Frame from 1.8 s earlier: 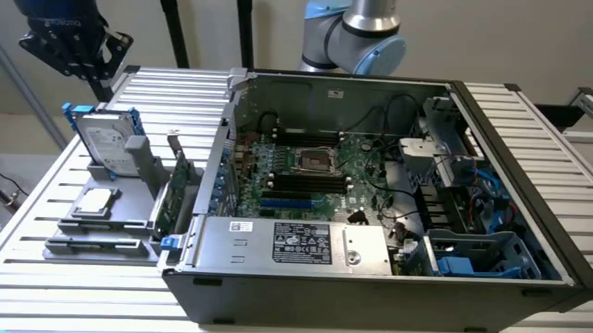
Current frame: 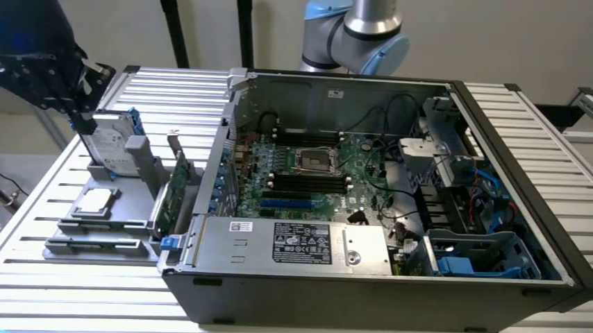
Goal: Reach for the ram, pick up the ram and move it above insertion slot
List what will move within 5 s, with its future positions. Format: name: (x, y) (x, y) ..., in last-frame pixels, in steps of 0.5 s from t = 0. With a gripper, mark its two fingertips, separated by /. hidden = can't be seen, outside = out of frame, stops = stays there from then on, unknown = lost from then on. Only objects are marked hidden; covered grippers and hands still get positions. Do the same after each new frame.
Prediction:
gripper: (94, 127)/(93, 127) (85, 141)/(85, 141) (76, 153)/(75, 153) (64, 162)/(64, 162) (53, 166)/(53, 166) (53, 167)/(52, 167) stops

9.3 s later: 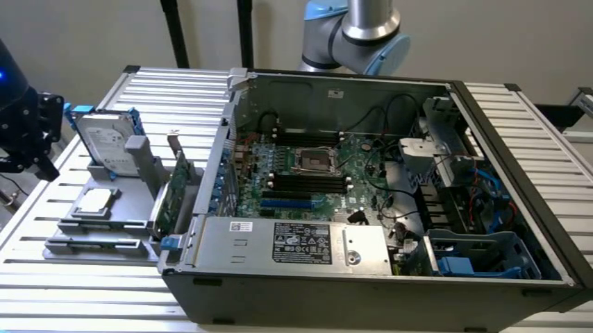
gripper: (51, 177)/(50, 177) (52, 177)/(51, 178) (54, 175)/(49, 180) (60, 171)/(45, 186) (63, 176)/(48, 192) (67, 181)/(53, 197) (71, 186)/(58, 202) (73, 192)/(61, 209) (75, 198)/(63, 214) (78, 202)/(67, 219) (81, 207)/(70, 223)

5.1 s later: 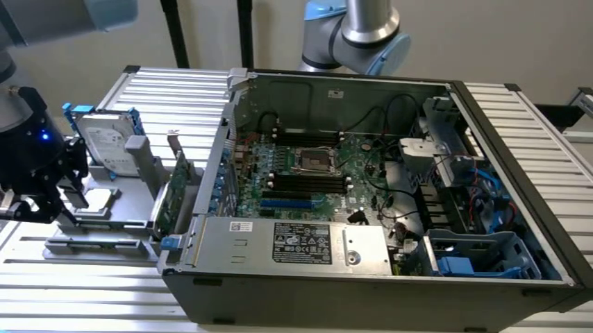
gripper: (81, 208)/(70, 224) (83, 212)/(73, 228) (85, 217)/(75, 233) (87, 221)/(78, 238) (89, 225)/(80, 242) (91, 229)/(82, 245) (94, 231)/(85, 247) (95, 233)/(87, 249) (97, 235)/(89, 251) stops

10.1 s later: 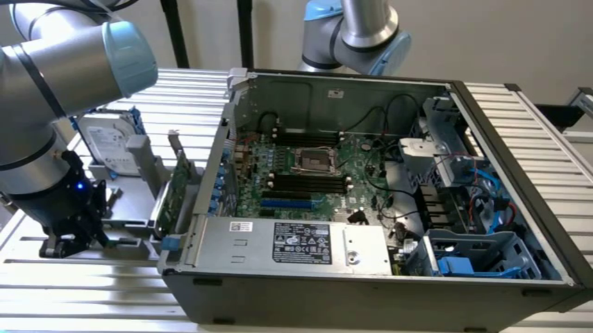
green RAM stick: (95, 246) (95, 245) (94, 242) (93, 239) (92, 233) (92, 226) (91, 216) (91, 207) (91, 198) (91, 187) (90, 175)
gripper: (100, 245)/(99, 247) (100, 244)/(99, 247) (98, 243)/(97, 245) (97, 240)/(96, 243) (95, 236)/(94, 238) (92, 228)/(90, 231) (89, 220)/(88, 222) (91, 210)/(90, 213) (95, 200)/(93, 202) (99, 189)/(98, 191) (105, 176)/(103, 179)

